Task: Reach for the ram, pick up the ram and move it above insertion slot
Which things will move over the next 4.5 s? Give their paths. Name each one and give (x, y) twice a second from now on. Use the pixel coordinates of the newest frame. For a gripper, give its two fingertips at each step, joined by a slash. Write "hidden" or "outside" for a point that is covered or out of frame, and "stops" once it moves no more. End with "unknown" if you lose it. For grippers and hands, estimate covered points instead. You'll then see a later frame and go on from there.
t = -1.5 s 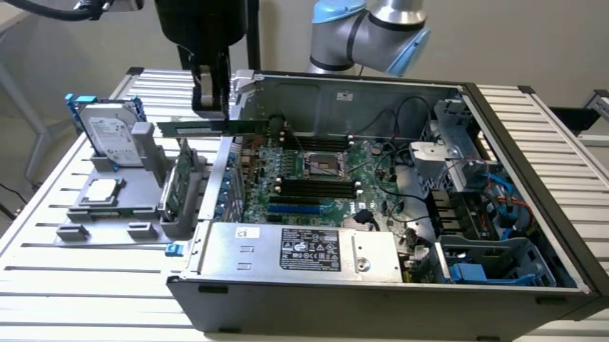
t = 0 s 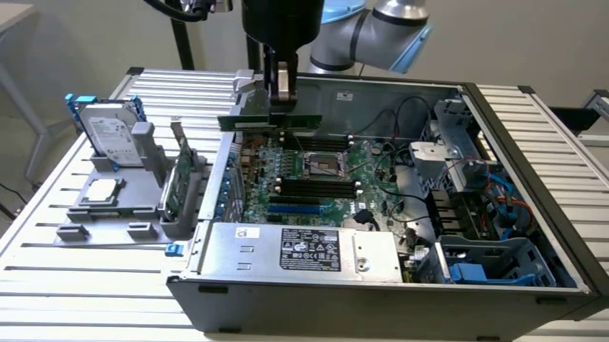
green RAM stick: (269, 123) (278, 115) (287, 108) (295, 104) (302, 102) (307, 102) (309, 103) (311, 104) stops
gripper: (282, 123)/(282, 125) (291, 117)/(292, 119) (298, 110)/(298, 111) (305, 103)/(305, 105) (313, 101)/(314, 103) (319, 101)/(319, 103) (321, 102)/(321, 103) (322, 104)/(323, 105) stops

